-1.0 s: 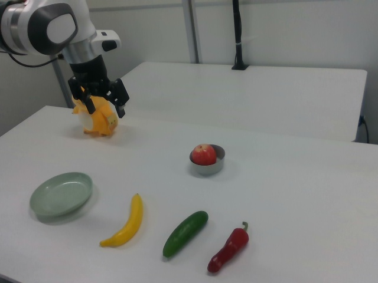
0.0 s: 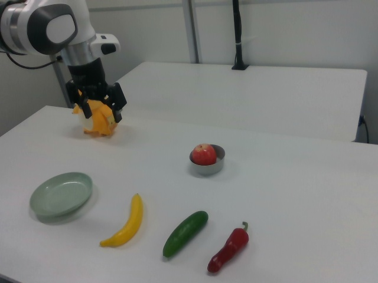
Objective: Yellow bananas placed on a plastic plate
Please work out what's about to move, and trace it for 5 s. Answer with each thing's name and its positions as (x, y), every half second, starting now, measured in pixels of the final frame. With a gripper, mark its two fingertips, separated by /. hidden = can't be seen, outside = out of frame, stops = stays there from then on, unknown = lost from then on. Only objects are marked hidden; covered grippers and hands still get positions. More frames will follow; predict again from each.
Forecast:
yellow banana: (129, 227) (129, 227) (129, 227) (129, 227) (129, 227) (130, 226) (128, 222) (121, 211) (113, 199) (101, 186) (73, 169)
gripper: (119, 120)/(92, 117) (108, 142)/(80, 139) (104, 183)/(76, 178) (110, 212)/(82, 206) (130, 218)/(103, 212) (151, 219)/(123, 215) (152, 226)/(131, 223) (146, 227)/(137, 226) (140, 212)/(131, 211) (114, 185)/(104, 183) (84, 159)/(75, 158)

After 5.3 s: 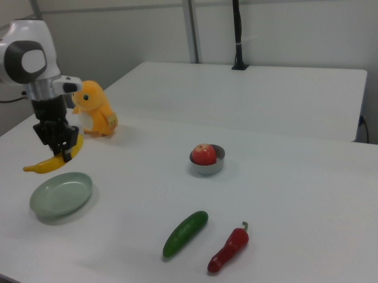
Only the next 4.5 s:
yellow banana: (58, 160) (59, 173) (60, 186) (60, 195) stops
gripper: (69, 160)/(61, 159) (64, 170)/(58, 167) (64, 193)/(58, 190) (65, 197)/(58, 194) (69, 184)/(53, 175) (70, 149)/(54, 141) (83, 125)/(63, 117) (105, 119)/(77, 114) (125, 106)/(97, 102) (126, 103)/(97, 97)

